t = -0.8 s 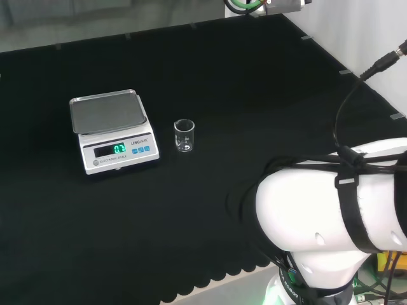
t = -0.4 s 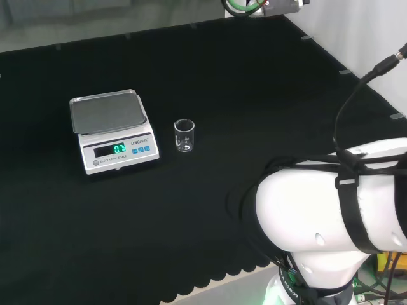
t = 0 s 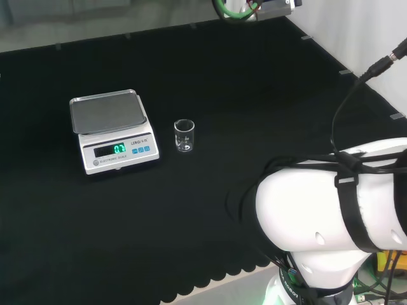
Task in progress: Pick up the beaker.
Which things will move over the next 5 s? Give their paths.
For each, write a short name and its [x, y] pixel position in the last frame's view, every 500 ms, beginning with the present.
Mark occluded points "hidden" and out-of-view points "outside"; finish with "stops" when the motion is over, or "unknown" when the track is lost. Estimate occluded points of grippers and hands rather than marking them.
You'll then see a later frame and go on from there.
robot's hand: outside outside outside [179, 15] [171, 56] [168, 66] [177, 78] [174, 89] [165, 100] [177, 109] [180, 114]

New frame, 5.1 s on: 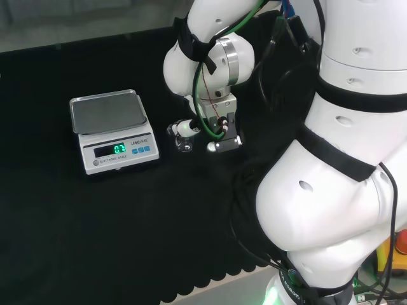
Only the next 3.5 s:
small glass beaker: [184, 135] [184, 135] [184, 135] [185, 135] [183, 136] [185, 123] [191, 104] [196, 89]
robot's hand: [180, 115] [180, 120] [178, 123] [180, 131] [180, 138] [186, 131] [192, 106] [202, 78]

